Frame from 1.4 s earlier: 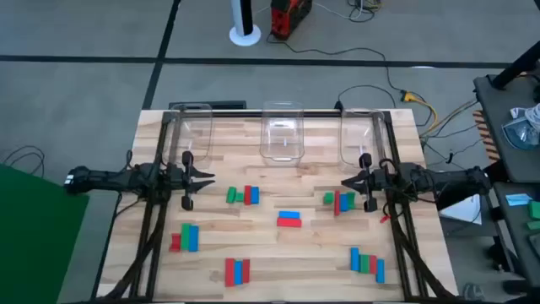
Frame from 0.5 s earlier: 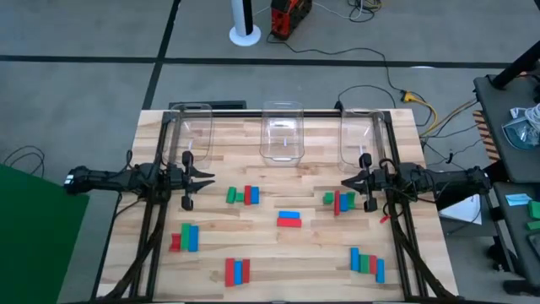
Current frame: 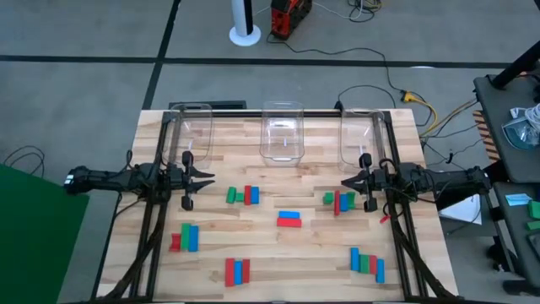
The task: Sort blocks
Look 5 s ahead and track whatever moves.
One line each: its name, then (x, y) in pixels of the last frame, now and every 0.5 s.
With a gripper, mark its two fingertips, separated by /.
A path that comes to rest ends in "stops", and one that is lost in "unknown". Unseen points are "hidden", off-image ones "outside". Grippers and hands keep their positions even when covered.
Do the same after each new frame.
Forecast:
left gripper: (215, 181)/(215, 175) (214, 179)/(214, 174) (213, 178)/(214, 172) (201, 166)/(202, 161) (185, 155)/(181, 149) (185, 155)/(181, 149) (202, 153)/(200, 150) (215, 161)/(214, 158) (223, 180)/(223, 176) (231, 199)/(231, 194) (233, 204)/(234, 199)
right gripper: (341, 182)/(341, 183) (341, 181)/(341, 183) (341, 180)/(341, 182) (341, 179)/(341, 181) (358, 155)/(358, 157) (368, 140)/(368, 143) (371, 124)/(371, 127) (374, 114)/(374, 116) (378, 111)/(378, 113) (381, 108)/(381, 110) (382, 107)/(382, 109)

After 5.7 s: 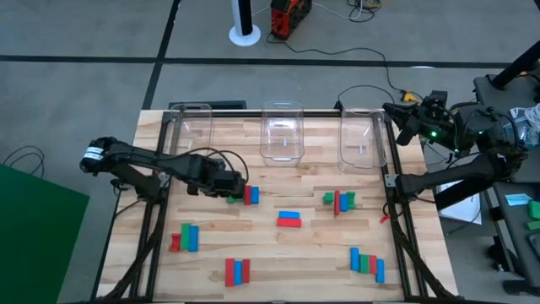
left gripper: (234, 195)/(235, 189) (235, 201)/(237, 194) (235, 202)/(237, 191) (233, 204)/(236, 187) (231, 205)/(235, 186) (231, 205)/(234, 186) (230, 204)/(234, 187) (230, 203)/(233, 187) (231, 202)/(234, 187) (232, 193)/(235, 178) (214, 157)/(216, 143)
right gripper: (383, 104)/(383, 106) (375, 106)/(375, 109) (371, 108)/(371, 111) stops

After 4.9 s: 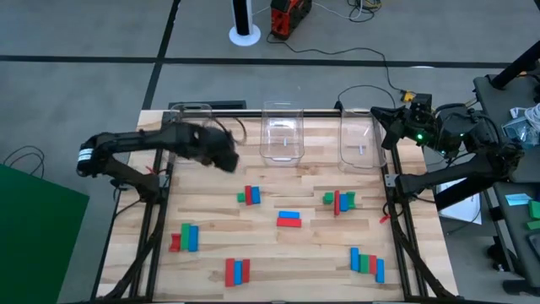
green cylinder block: hidden hidden hidden (190, 128) (193, 149) (193, 151) hidden (193, 151) stops
left gripper: (219, 165)/(222, 151) (195, 132)/(196, 118) (190, 128)/(191, 114) (188, 130)/(191, 115) (189, 132)/(193, 113) (193, 137)/(197, 120) (206, 162)/(210, 145) (215, 200)/(223, 182) (224, 210)/(233, 193) (215, 208)/(224, 191) (211, 199)/(219, 184)
right gripper: (370, 108)/(370, 111) (370, 108)/(370, 111) (370, 108)/(370, 111) (370, 108)/(370, 111) (370, 108)/(370, 111) (370, 108)/(370, 111) (370, 108)/(370, 111) (370, 108)/(370, 111) (343, 122)/(343, 125) (308, 139)/(308, 142) (295, 162)/(295, 164)

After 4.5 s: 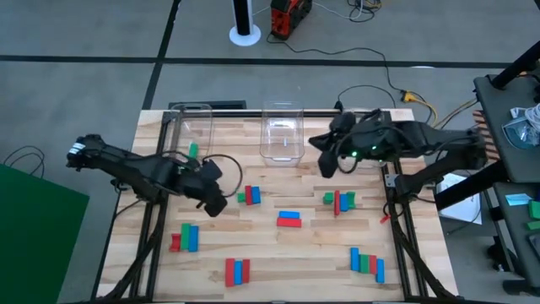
left gripper: (215, 208)/(224, 191) (211, 199)/(219, 184) (207, 191)/(214, 177) stops
right gripper: (308, 139)/(308, 142) (295, 162)/(295, 164) (282, 184)/(282, 186) (283, 210)/(283, 213) (285, 220)/(285, 222) (289, 220)/(289, 222) (289, 219)/(289, 221) (289, 220)/(289, 223) (288, 224)/(288, 230) (291, 224)/(291, 236) (291, 227)/(291, 236)

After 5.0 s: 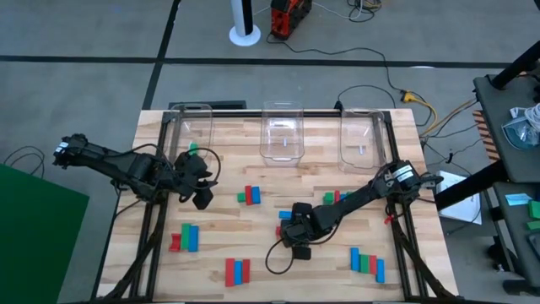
long red block: (288, 231) (286, 206) (285, 181) (285, 157) (288, 140) (284, 142) (283, 151) stops
left gripper: (208, 188)/(213, 174) (208, 188)/(213, 174) (208, 188)/(213, 174) (210, 187)/(213, 174) (218, 183)/(213, 174) (220, 182)/(214, 175) (224, 184)/(218, 177) (233, 187)/(228, 181) (242, 190)/(237, 184) (219, 235)/(219, 226) (223, 263)/(224, 258)
right gripper: (291, 227)/(291, 236) (290, 202)/(290, 211) (288, 176)/(288, 186) (288, 152)/(288, 161) (291, 136)/(291, 145) (288, 130)/(288, 142) (292, 133)/(292, 148) (305, 149)/(307, 163) (319, 165)/(321, 177) (324, 168)/(324, 176) (321, 171)/(321, 176)

